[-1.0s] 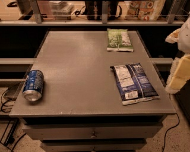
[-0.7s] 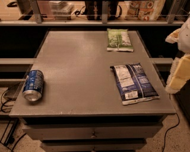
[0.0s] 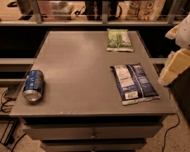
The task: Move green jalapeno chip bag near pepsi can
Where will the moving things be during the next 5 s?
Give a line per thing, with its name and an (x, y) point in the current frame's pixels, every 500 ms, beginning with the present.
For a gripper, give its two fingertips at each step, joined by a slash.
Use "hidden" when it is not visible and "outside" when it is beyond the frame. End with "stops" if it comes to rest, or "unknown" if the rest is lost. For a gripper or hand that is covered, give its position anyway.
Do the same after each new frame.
robot gripper: (162, 84)/(160, 80) (156, 75)/(153, 71) (149, 65)/(147, 62) (141, 64)/(140, 60) (132, 60)/(131, 57) (125, 57)/(124, 54) (120, 54)/(119, 51) (117, 51)/(115, 49) (115, 49)/(114, 47) (115, 47)/(114, 43) (116, 44)/(116, 40)

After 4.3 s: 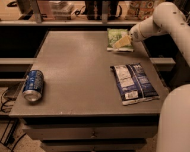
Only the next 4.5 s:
green jalapeno chip bag: (120, 40) (120, 39) (120, 38) (117, 37) (110, 37) (102, 37) (91, 42) (78, 49) (63, 60) (57, 70)
blue pepsi can: (34, 85) (34, 85) (34, 85) (34, 85) (34, 85) (34, 85) (34, 85) (34, 85) (34, 85) (27, 88)
robot gripper: (114, 48)/(113, 45) (116, 45)/(115, 41) (117, 42)/(117, 38) (116, 39)/(116, 36) (109, 38)/(109, 35) (102, 38)/(103, 34) (92, 42)/(92, 39) (80, 49)/(80, 45) (65, 59)/(66, 55) (59, 69)/(60, 65)

